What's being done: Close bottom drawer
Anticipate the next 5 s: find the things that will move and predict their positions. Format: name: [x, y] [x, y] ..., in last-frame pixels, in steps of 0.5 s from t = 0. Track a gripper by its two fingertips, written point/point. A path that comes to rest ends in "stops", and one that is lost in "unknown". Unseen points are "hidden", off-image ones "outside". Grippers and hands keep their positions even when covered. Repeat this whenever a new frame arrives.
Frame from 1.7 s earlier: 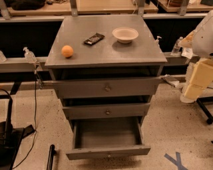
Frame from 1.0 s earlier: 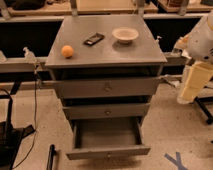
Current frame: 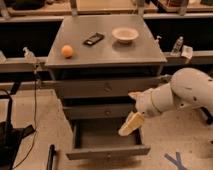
robot gripper with yellow fingers: [129, 94]/[121, 133] [136, 91]/[128, 131] [145, 99]/[141, 138] [152, 109]/[151, 148] [151, 111]/[149, 149] [146, 115]/[145, 152] [142, 120]/[141, 155] [137, 123]/[137, 157] [132, 124]/[134, 157] [127, 127]/[132, 157] [126, 130]/[130, 159]

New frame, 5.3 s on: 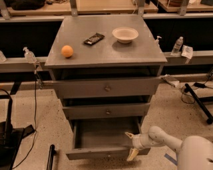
robot gripper with yellow fingers: [125, 133]/[128, 160] [123, 138]/[124, 155] [122, 141]/[122, 150] [122, 142]/[122, 148] [121, 140]/[121, 146] [123, 130]/[122, 146] [124, 120]/[123, 147] [126, 123]/[126, 151] [127, 130]/[128, 155] [125, 137]/[125, 148] [124, 143]/[125, 145]

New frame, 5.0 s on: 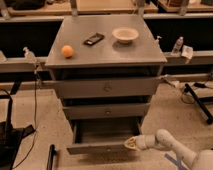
gray bottom drawer: [108, 134] [108, 134] [108, 134] [108, 134] [108, 134] [108, 134] [108, 133] [108, 132] [107, 130] [107, 129] [107, 127]
robot gripper with yellow fingers: [124, 143]/[125, 145] [125, 150]/[126, 151] [125, 155]/[126, 157] [125, 157]/[125, 158] [123, 156]/[124, 157] [122, 151]/[122, 153] [121, 148]/[121, 150] [120, 147]/[121, 148] [120, 144]/[120, 146] [120, 142]/[120, 144] [119, 139]/[119, 141]

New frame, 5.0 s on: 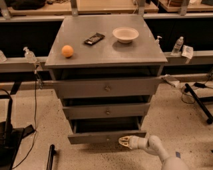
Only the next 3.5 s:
gray bottom drawer: [107, 127] [107, 126] [107, 124] [106, 123] stops
robot gripper with yellow fingers: [119, 139]/[119, 141] [118, 136]/[118, 138] [116, 134]/[116, 136] [115, 131]/[115, 133] [114, 129]/[114, 131] [113, 129]/[113, 131] [113, 132]/[113, 133] [113, 135]/[114, 137]

